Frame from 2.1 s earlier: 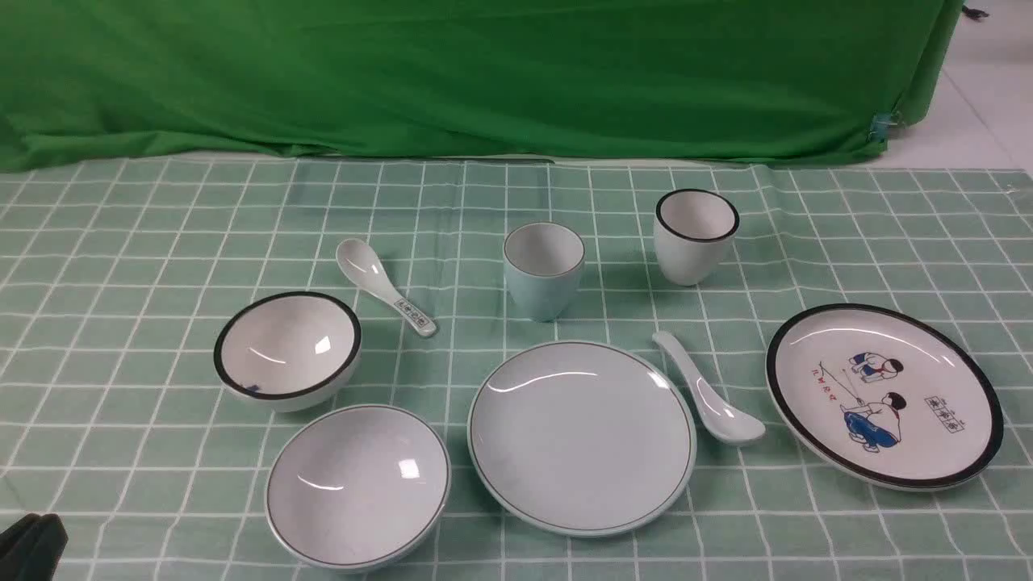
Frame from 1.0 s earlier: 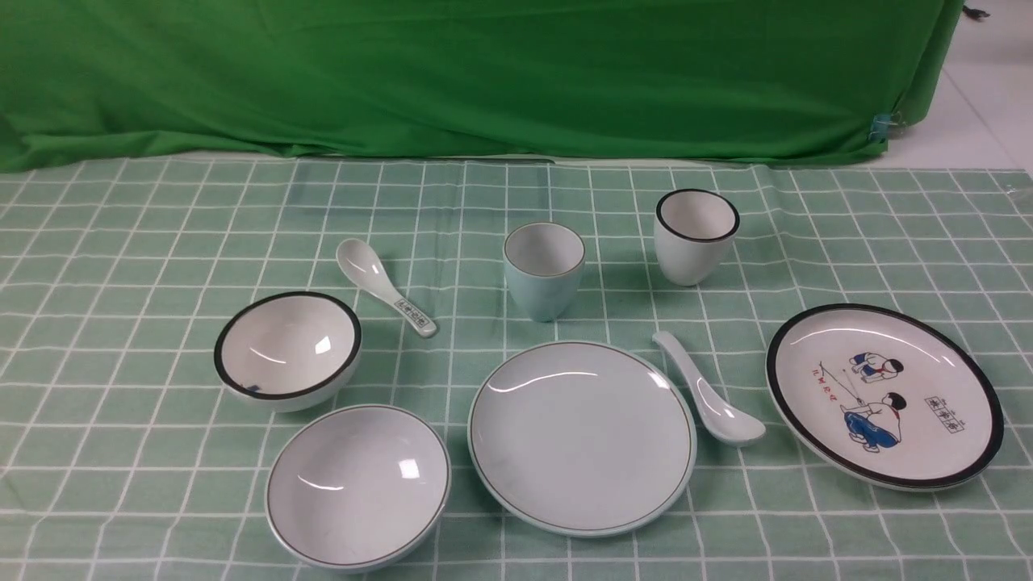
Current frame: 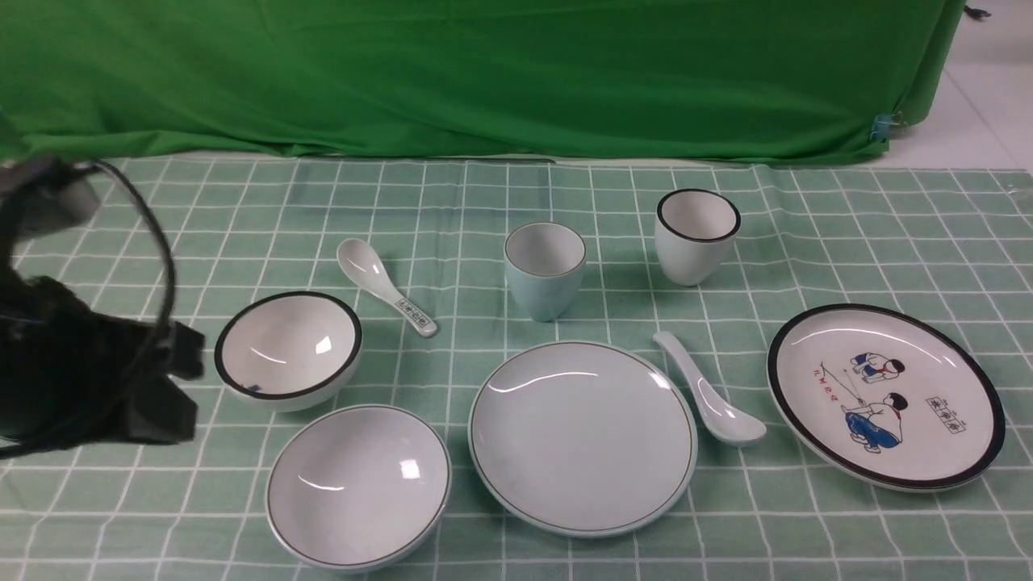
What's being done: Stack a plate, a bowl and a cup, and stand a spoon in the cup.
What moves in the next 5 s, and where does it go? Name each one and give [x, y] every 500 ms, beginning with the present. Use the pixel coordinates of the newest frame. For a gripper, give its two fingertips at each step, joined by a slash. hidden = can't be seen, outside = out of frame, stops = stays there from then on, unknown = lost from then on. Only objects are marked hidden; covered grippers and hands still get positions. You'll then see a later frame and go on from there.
pale blue bowl: [358, 487] [358, 487] [358, 487] [377, 445] [497, 397] [573, 398] [577, 409] stops
pale blue cup: [544, 271] [544, 271] [544, 271] [544, 271] [544, 271] [544, 271] [544, 271] [544, 271] [539, 249] [535, 226] [539, 241]
robot's left gripper: [175, 420]/[176, 420] [262, 490]/[270, 491] [252, 505]/[325, 503] [269, 486]/[273, 487] [446, 349]/[449, 350] [509, 406]/[512, 406] [503, 394]/[528, 396] [479, 175]/[517, 176] [479, 236]/[535, 236] [504, 261]/[510, 261] [497, 198]/[501, 198]

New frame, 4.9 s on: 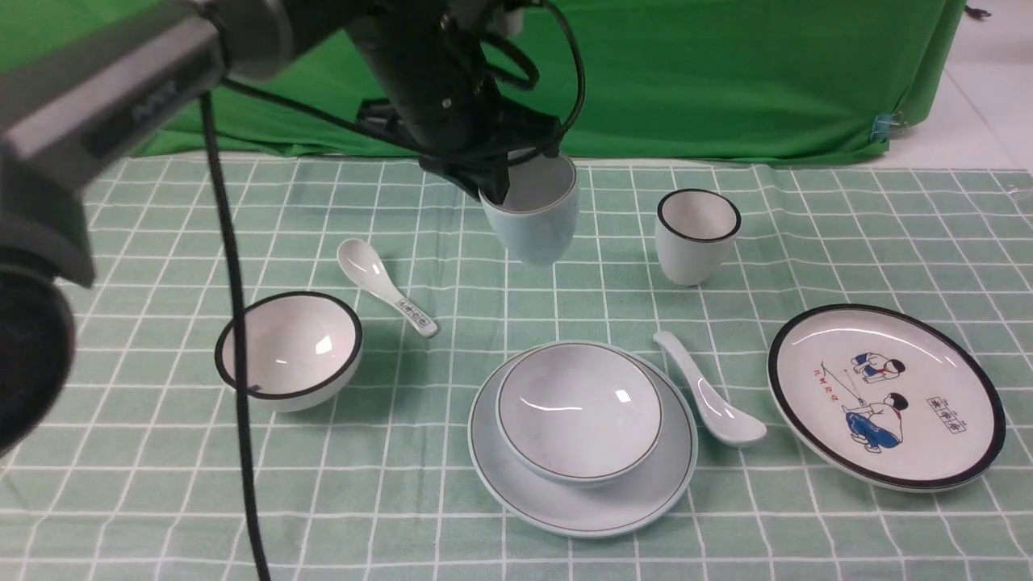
pale blue cup: [531, 208] [571, 373] [571, 389] stops
plain white ceramic spoon: [709, 391] [709, 391] [709, 391] [709, 391] [709, 391] [714, 381] [721, 369] [718, 314] [650, 210] [578, 287] [570, 331]
robot's left gripper: [494, 195]/[497, 196] [534, 346]/[537, 347] [535, 363]/[539, 364] [525, 357]/[555, 366] [470, 202]/[481, 206] [326, 304]/[327, 304] [272, 334]/[274, 334] [271, 335]/[273, 335] [274, 309]/[275, 309] [268, 305]/[270, 305] [265, 303]/[267, 304]
robot's right gripper: outside outside outside outside [826, 305]/[854, 291] [684, 325]/[726, 306] [660, 365]/[693, 351] [681, 277]/[700, 271] [599, 139]/[622, 131] [550, 237]/[571, 227] [539, 296]/[561, 285]

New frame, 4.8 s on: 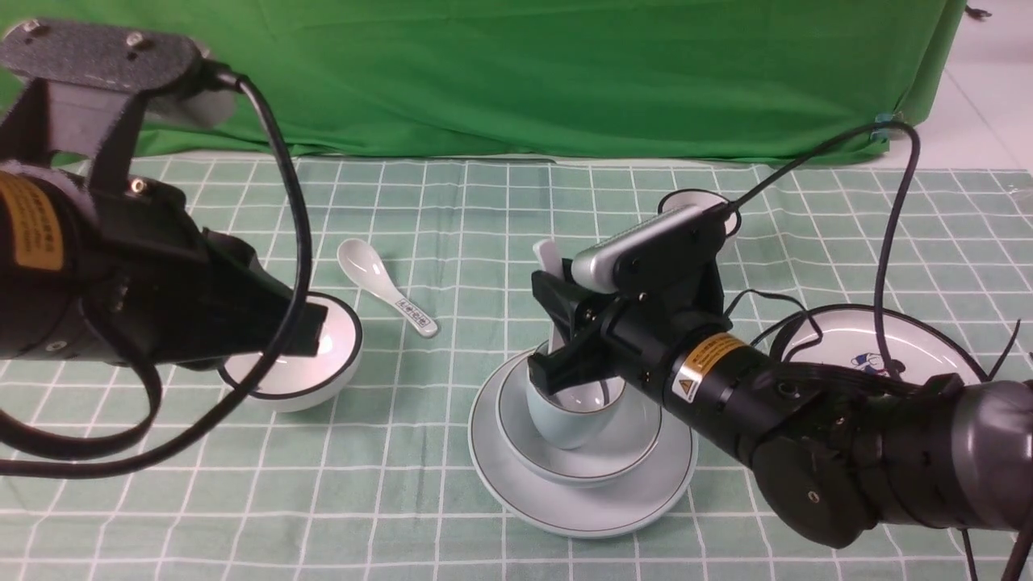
robot's left gripper: [266, 303]/[267, 304] [262, 308]/[264, 309] [252, 306]/[253, 307] [182, 354]/[183, 354] [88, 461]/[89, 462] [87, 454]/[89, 455] [66, 473]/[68, 474] [27, 529]/[29, 529] stops
robot's right gripper: [541, 284]/[561, 274] [542, 318]/[579, 296] [844, 258]/[848, 254] outside outside outside outside outside outside outside outside

